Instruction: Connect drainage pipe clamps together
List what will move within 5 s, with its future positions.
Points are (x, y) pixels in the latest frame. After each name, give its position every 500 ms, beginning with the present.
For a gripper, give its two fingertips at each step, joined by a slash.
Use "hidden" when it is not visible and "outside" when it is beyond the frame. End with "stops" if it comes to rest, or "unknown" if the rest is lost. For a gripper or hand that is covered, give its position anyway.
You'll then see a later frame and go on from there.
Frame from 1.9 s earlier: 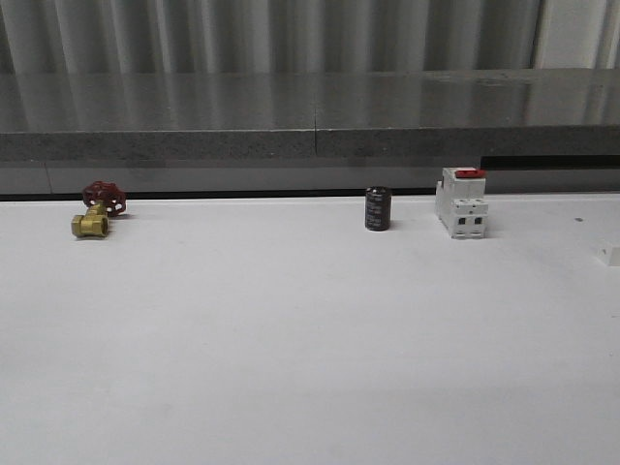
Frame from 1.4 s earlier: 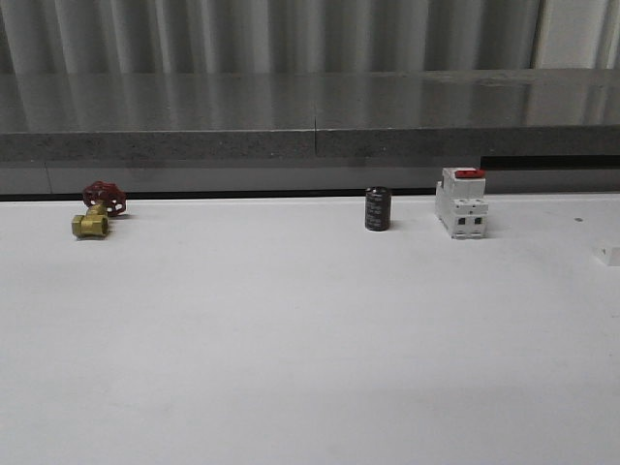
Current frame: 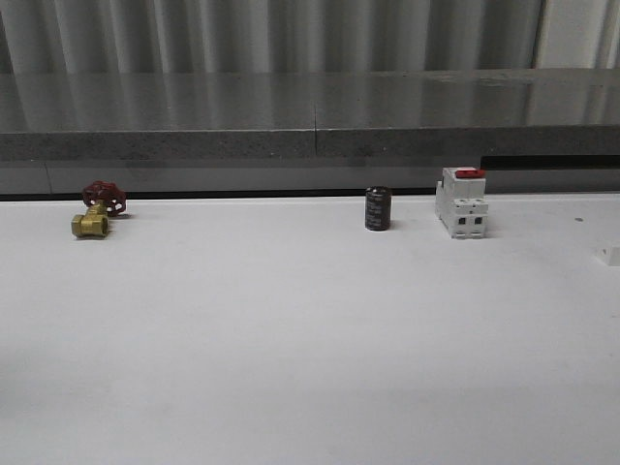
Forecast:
white half-ring pipe clamp: hidden hidden hidden hidden hidden hidden (172, 219) (182, 239) (197, 272) (209, 298) (209, 298)
robot's left gripper: outside outside outside outside outside outside (56, 229)/(73, 228) (176, 275)/(193, 277) (180, 298)/(198, 301) (164, 288)/(209, 297) (93, 84)/(143, 85)

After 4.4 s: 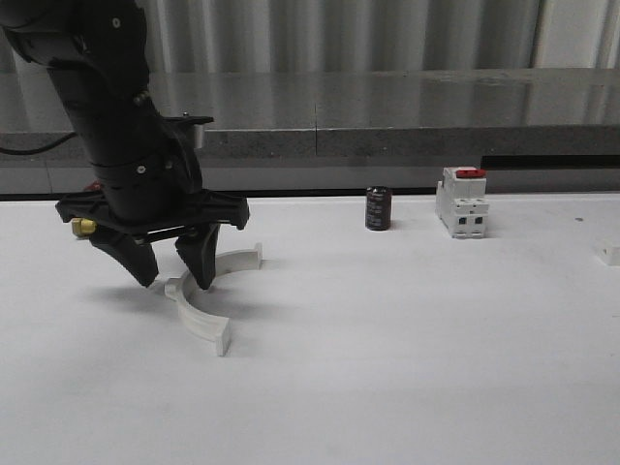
robot's left gripper: (164, 293)/(208, 301) (139, 134)/(187, 138) outside outside stops

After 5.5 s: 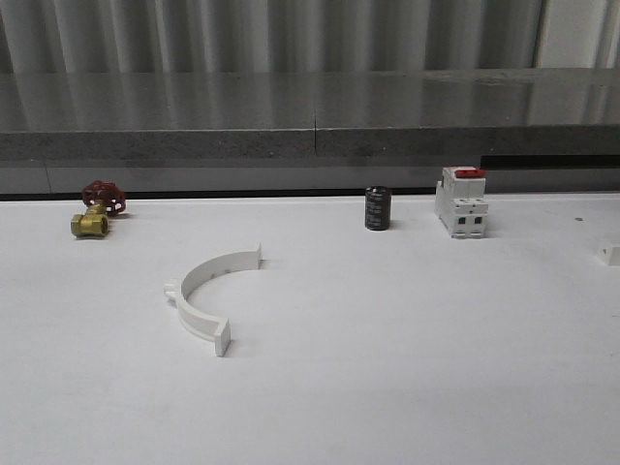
white half-ring pipe clamp: (611, 254) (611, 254) (611, 254) (608, 244) (567, 230) (420, 229) (347, 236) (325, 255) (305, 282) (300, 288) (293, 288)
robot's right gripper: outside outside outside outside outside (399, 233)/(423, 234) (371, 230)/(394, 232) (336, 258)/(359, 262) (327, 283)/(349, 287) (324, 294)/(346, 299) (317, 296)/(339, 301)

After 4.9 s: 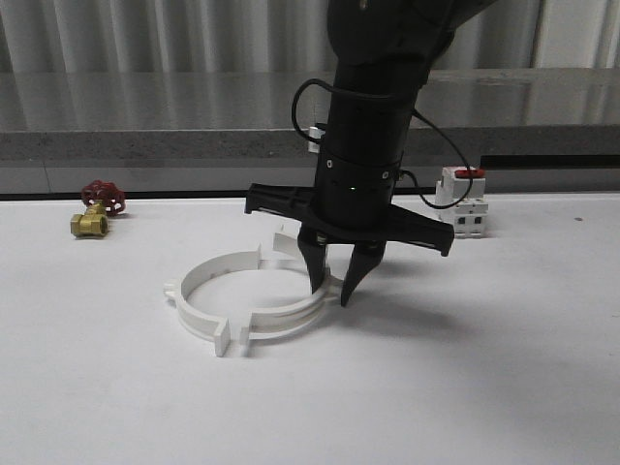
white half-ring pipe clamp: (294, 288) (289, 287) (282, 292) (279, 300) stops
robot's right gripper: (319, 295)/(341, 301) (313, 294)/(335, 300) (306, 304)/(328, 310) (300, 302)/(330, 310) (287, 284)/(331, 297) (393, 131)/(440, 140) outside outside stops

